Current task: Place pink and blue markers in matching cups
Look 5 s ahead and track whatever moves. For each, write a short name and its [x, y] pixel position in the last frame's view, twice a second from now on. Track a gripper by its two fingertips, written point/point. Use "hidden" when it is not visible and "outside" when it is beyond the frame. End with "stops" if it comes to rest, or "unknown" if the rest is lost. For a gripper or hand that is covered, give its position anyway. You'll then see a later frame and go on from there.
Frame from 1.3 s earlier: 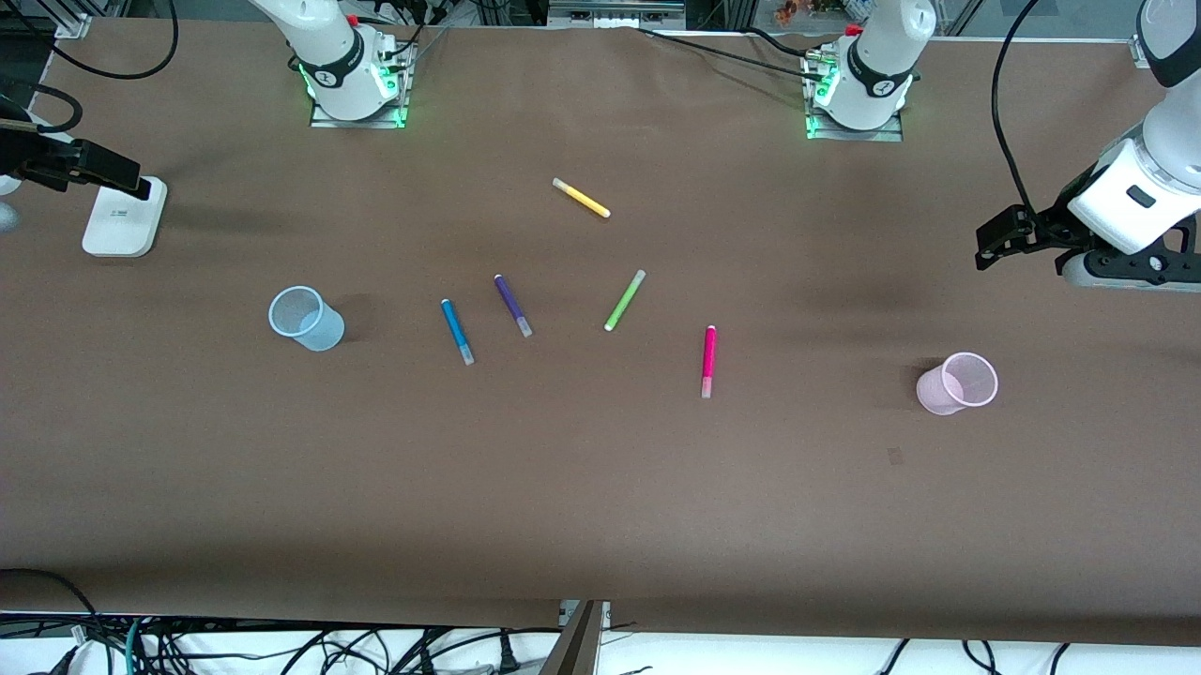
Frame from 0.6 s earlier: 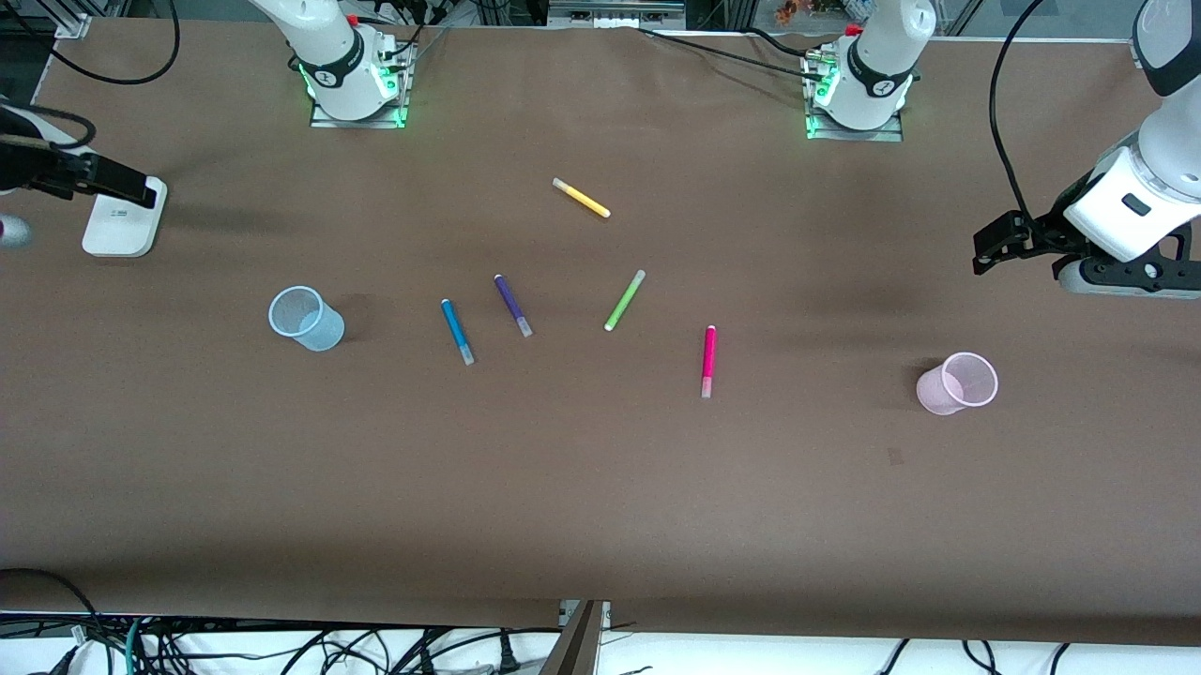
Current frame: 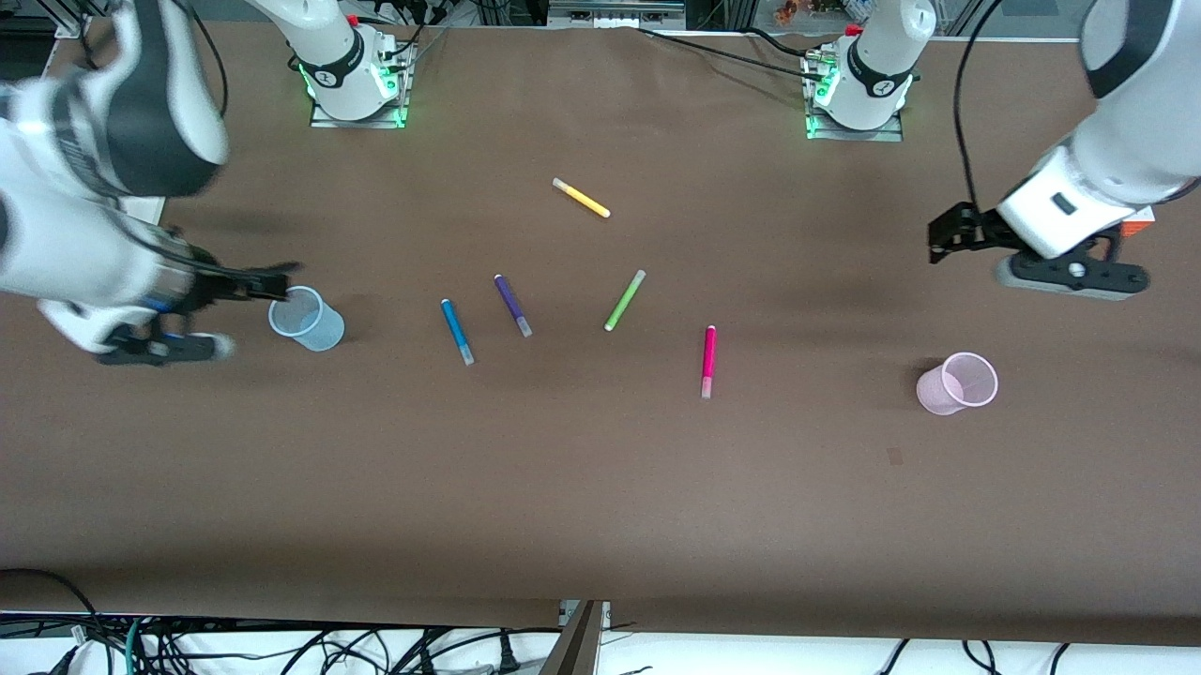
blue marker: [456, 332] [456, 332] [456, 332] hidden hidden hidden hidden [310, 312] [295, 313] [300, 317] [306, 320]
pink marker: [708, 362] [708, 362] [708, 362] [708, 362] [708, 362] hidden hidden [888, 377] [944, 380] [952, 382] [957, 382]
robot's left gripper: [931, 257]/[1002, 267] [817, 307]/[877, 325] [721, 361]/[774, 376] [702, 386]/[752, 401] [683, 379]/[723, 394] [704, 388]/[713, 391] [763, 400]/[772, 405] [855, 398]/[862, 406] [913, 384]/[916, 395] [948, 383]/[948, 394] [956, 360]/[955, 387]
robot's right gripper: [217, 298]/[284, 296] [355, 351]/[412, 339] [416, 368]/[466, 354] [436, 361]/[481, 347] [454, 359]/[472, 353] [447, 363]/[456, 359] [371, 339]/[377, 331] [326, 319]/[329, 309] [305, 317]/[305, 308] [314, 321]/[313, 310] [279, 346]/[286, 298]

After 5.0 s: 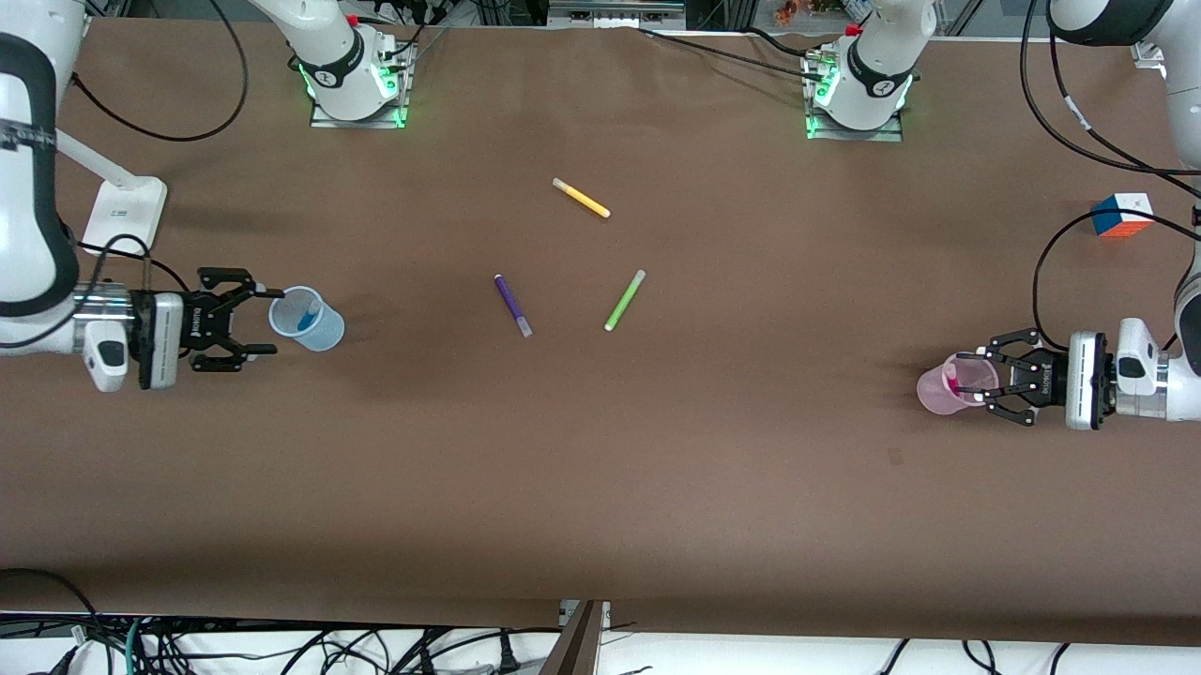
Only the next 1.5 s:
robot's left gripper: [957, 359]/[956, 388] [991, 338]/[997, 395] [1007, 294]/[1047, 344] [965, 272]/[1040, 284]
robot's right gripper: [275, 346]/[282, 297] [204, 325]/[239, 288] [188, 288]/[248, 277] [43, 218]/[127, 215]

